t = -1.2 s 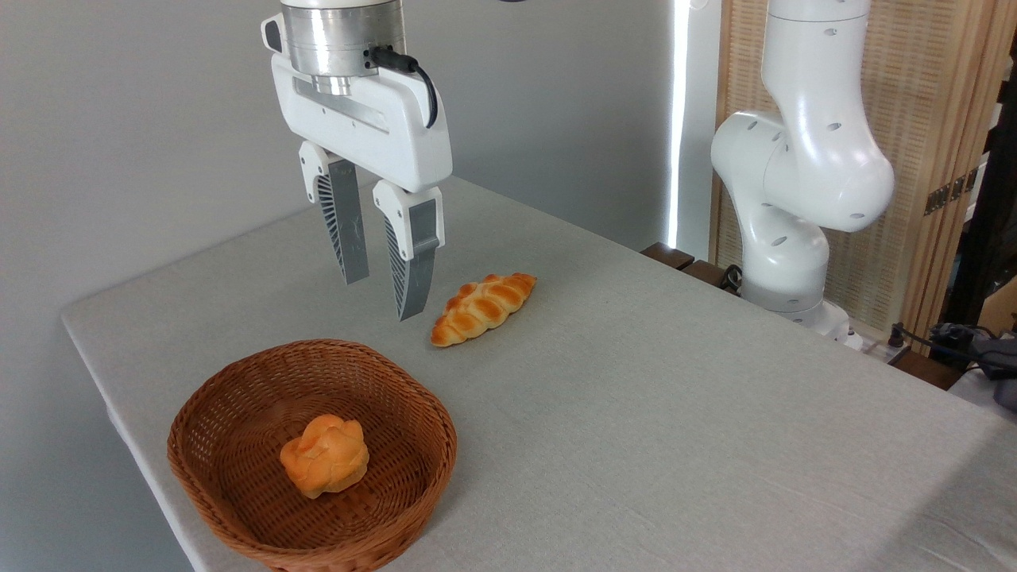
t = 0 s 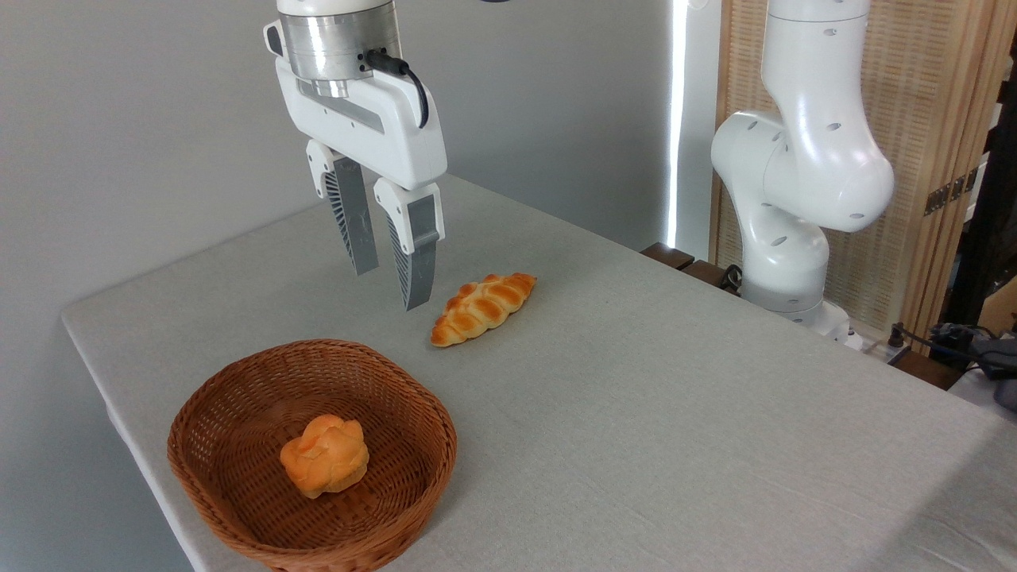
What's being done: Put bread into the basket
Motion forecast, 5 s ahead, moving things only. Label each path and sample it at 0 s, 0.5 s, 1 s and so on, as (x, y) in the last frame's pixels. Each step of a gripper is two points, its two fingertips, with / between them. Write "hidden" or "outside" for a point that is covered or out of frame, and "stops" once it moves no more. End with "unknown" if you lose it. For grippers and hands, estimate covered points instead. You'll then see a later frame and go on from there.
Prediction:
long golden croissant: (483, 308) (483, 308) (483, 308) (483, 308) (483, 308) (483, 308) (481, 307) (480, 305) (479, 304) (471, 303) (442, 292)
robot gripper: (367, 272)/(418, 307) (387, 270)/(436, 302) (406, 267)/(454, 298) (428, 277)/(475, 303) (446, 287)/(491, 311) (456, 294)/(498, 317) (455, 299)/(495, 322) (453, 301)/(494, 324) (456, 303)/(487, 321) (449, 300)/(475, 315) (419, 288)/(447, 303)

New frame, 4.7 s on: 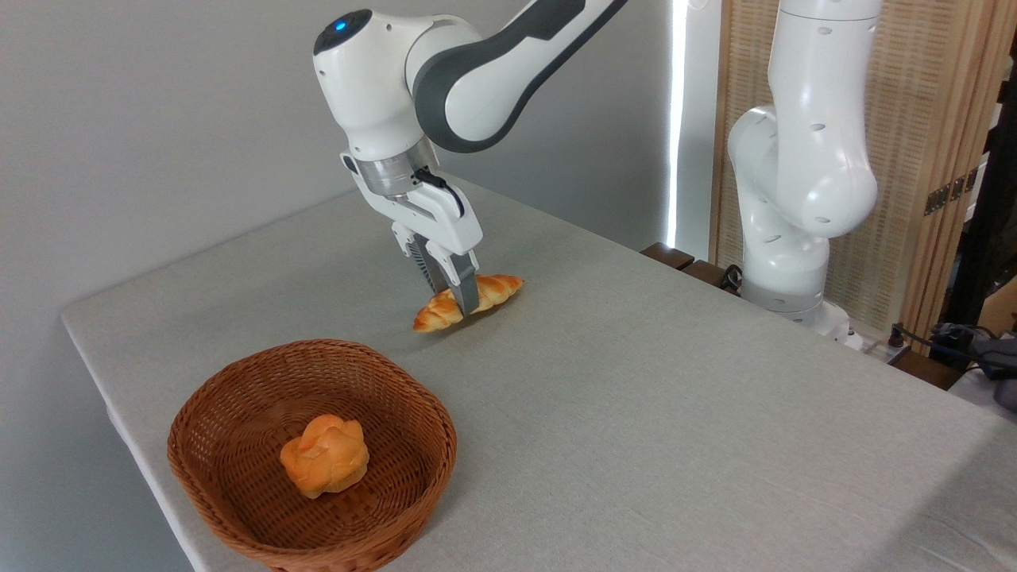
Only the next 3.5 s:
long golden croissant: (467, 302) (426, 286) (334, 283) (298, 323) (270, 364) (276, 405) (278, 421) (278, 421)
robot gripper: (445, 299)/(470, 313) (402, 281)/(431, 297) (315, 275)/(345, 296) (276, 308)/(313, 335) (244, 330)/(288, 364) (240, 315)/(290, 352) (274, 296)/(327, 326) (328, 286)/(377, 311)

